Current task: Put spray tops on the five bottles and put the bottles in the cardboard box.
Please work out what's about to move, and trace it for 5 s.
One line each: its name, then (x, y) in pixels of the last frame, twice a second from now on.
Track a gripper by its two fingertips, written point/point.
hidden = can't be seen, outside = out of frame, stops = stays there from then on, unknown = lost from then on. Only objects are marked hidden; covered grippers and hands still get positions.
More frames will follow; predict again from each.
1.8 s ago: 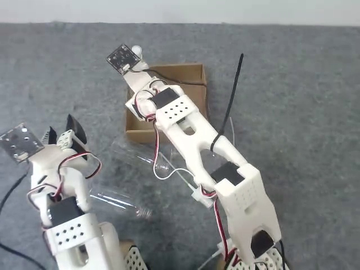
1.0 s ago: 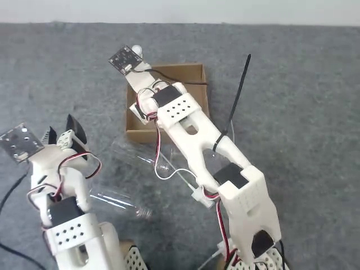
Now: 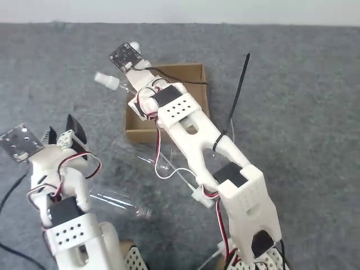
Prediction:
clear bottle with white spray top: (125, 89) (128, 93) (129, 96) (128, 97) (127, 96) (125, 92) (123, 81) (118, 86) (110, 104) (105, 118) (110, 115)
left gripper: (51, 127)/(69, 114) (51, 127)/(69, 114) (50, 125)/(68, 113) (49, 124)/(68, 112) (49, 124)/(68, 112) (49, 124)/(68, 112) (49, 124)/(68, 112) (54, 120)/(74, 110) (62, 113)/(83, 107) (69, 107)/(90, 105) (76, 107)/(92, 110)
right gripper: (136, 101)/(148, 87) (137, 103)/(147, 87) (137, 105)/(147, 88) (137, 107)/(146, 89) (137, 107)/(145, 90) (136, 104)/(144, 87) (132, 95)/(142, 78) (126, 102)/(137, 85) (120, 121)/(131, 104) (115, 136)/(127, 118) (117, 134)/(130, 117)

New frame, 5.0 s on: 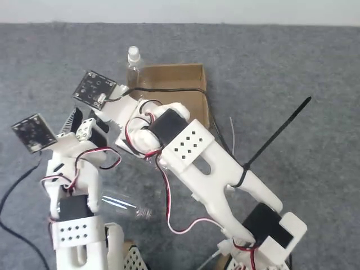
clear bottle with white spray top: (110, 115) (123, 92) (135, 75) (136, 72) (136, 77) (138, 79) (139, 80) (142, 81) (145, 82) stops
left gripper: (76, 107)/(92, 110) (63, 111)/(81, 100) (51, 115)/(68, 100) (47, 116)/(63, 101) stops
right gripper: (117, 134)/(130, 117) (125, 111)/(140, 97) (132, 92)/(149, 83) (127, 81)/(149, 75) (125, 82)/(148, 76) (126, 82)/(149, 77) (127, 83)/(150, 79) (131, 88)/(153, 84) (136, 93)/(160, 88) (135, 91)/(161, 86) (138, 97)/(161, 90)

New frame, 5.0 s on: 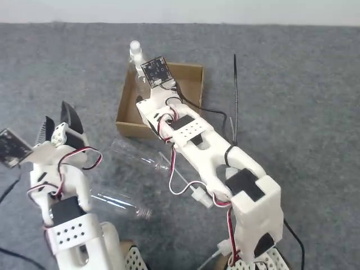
right gripper: (138, 97)/(161, 90) (147, 94)/(167, 88) (156, 92)/(172, 87) (161, 93)/(176, 88) (163, 97)/(178, 91) (166, 101)/(180, 93) (180, 112)/(194, 104) (198, 133)/(213, 125) (201, 156)/(217, 145) (191, 166)/(206, 151) (191, 168)/(203, 151)

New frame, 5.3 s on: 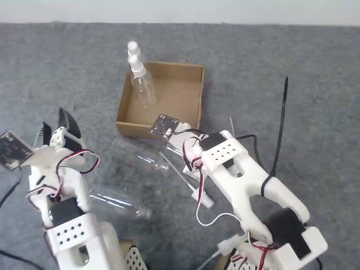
clear bottle without top: (195, 159) (202, 153) (210, 146) (248, 134) (253, 137) (252, 142) (251, 146) (250, 151) (250, 151) (250, 151) (253, 154)
right gripper: (191, 169)/(202, 152) (200, 165)/(212, 149) (208, 160)/(223, 146) (239, 143)/(259, 141) (242, 143)/(262, 147) (242, 144)/(263, 149) (242, 145)/(263, 152) (242, 146)/(264, 155) (242, 146)/(265, 146) (237, 140)/(258, 136) (252, 147)/(269, 140)

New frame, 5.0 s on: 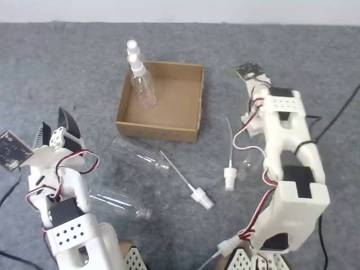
clear bottle without top: (253, 154) (264, 170) (264, 170) (264, 170) (264, 170) (264, 170) (264, 170) (264, 170) hidden hidden hidden
right gripper: (252, 147)/(269, 140) (263, 159)/(278, 153) (268, 151)/(283, 145) (271, 146)/(287, 138) (276, 144)/(291, 132) (273, 157)/(286, 140) (267, 178)/(276, 156) (261, 194)/(270, 169) (257, 195)/(271, 173) (258, 184)/(273, 168) (259, 176)/(274, 164)

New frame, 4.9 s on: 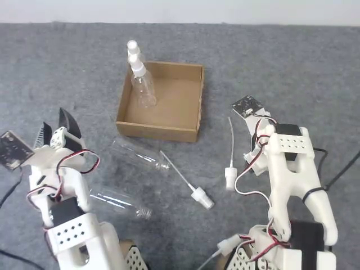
left gripper: (43, 122)/(60, 107) (43, 122)/(60, 107) (43, 122)/(60, 107) (44, 122)/(61, 107) (45, 122)/(62, 107) (49, 121)/(66, 107) (60, 119)/(80, 109) (107, 123)/(131, 123) (173, 157)/(190, 171) (214, 201)/(222, 221) (223, 225)/(233, 242)
right gripper: (259, 175)/(274, 164) (258, 179)/(273, 165) (256, 176)/(271, 163) (253, 172)/(270, 161) (251, 167)/(268, 157) (250, 155)/(268, 150) (252, 145)/(271, 143) (271, 139)/(290, 142) (297, 135)/(315, 143) (302, 136)/(320, 144) (302, 136)/(320, 144)

